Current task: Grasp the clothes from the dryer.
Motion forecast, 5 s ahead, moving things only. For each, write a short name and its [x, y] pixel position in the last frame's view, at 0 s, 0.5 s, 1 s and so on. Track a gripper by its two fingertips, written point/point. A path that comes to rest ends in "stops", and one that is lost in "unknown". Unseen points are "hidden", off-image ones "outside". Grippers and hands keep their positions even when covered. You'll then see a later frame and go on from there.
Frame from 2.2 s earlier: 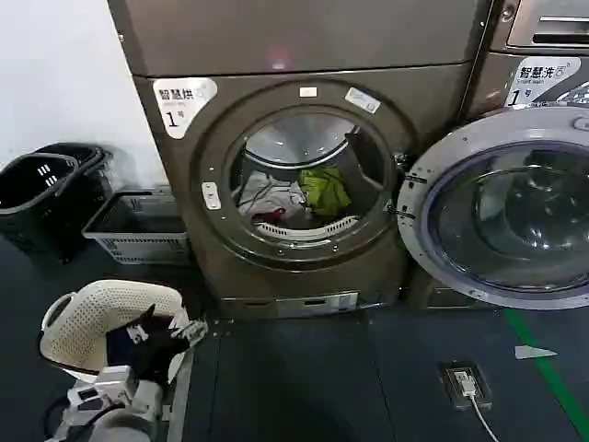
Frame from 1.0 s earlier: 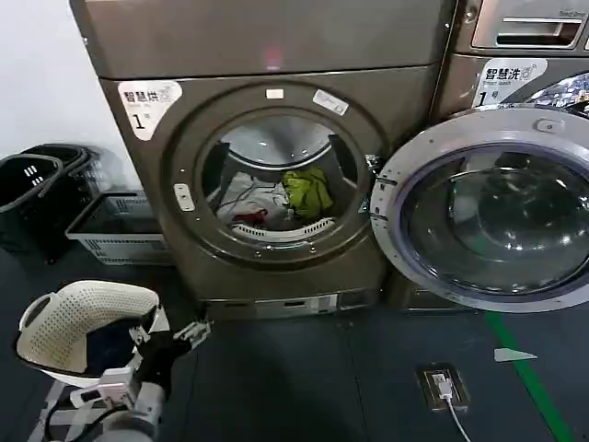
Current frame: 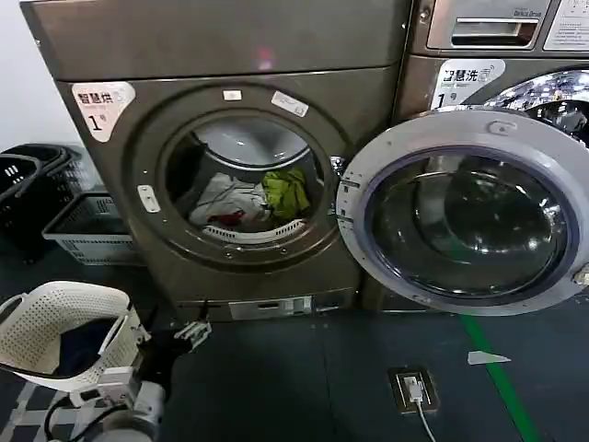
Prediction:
light gray cloth: [248, 202] [235, 202] [232, 204] [229, 209] [225, 215] [225, 223] stops
robot's left gripper: [162, 303]/[201, 301] [162, 302]/[202, 300] [162, 301]/[202, 299] [164, 299]/[204, 298] [163, 297]/[203, 296] [160, 293]/[200, 291] [164, 272]/[203, 271] [186, 227]/[221, 226] [205, 194]/[235, 193] [213, 176]/[240, 176] [231, 179]/[255, 187]

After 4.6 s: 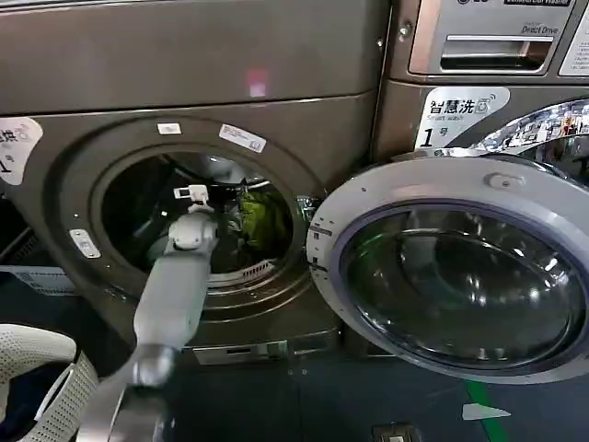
light gray cloth: [225, 227] [225, 227] [225, 227] [225, 227] [225, 227] [225, 227] [227, 229] [232, 232] [239, 229] [241, 213] [224, 203]
robot's left gripper: [215, 174]/[242, 175] [234, 181]/[257, 191] [241, 204]/[253, 225] [226, 225]/[230, 248] [221, 239]/[221, 262] [220, 252]/[221, 260] [224, 258]/[224, 258] [232, 249]/[232, 249] [245, 215]/[245, 215] [238, 168]/[238, 168] [195, 155]/[195, 155]

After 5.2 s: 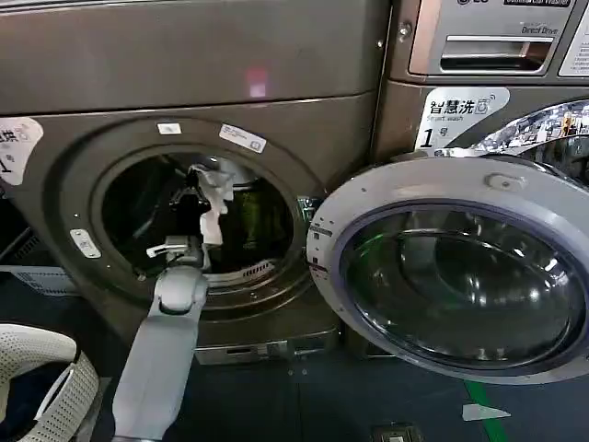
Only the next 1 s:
light gray cloth: [214, 202] [220, 217] [223, 218]
robot's left gripper: [192, 165]/[192, 165] [198, 177]/[198, 177] [204, 180]/[204, 180]

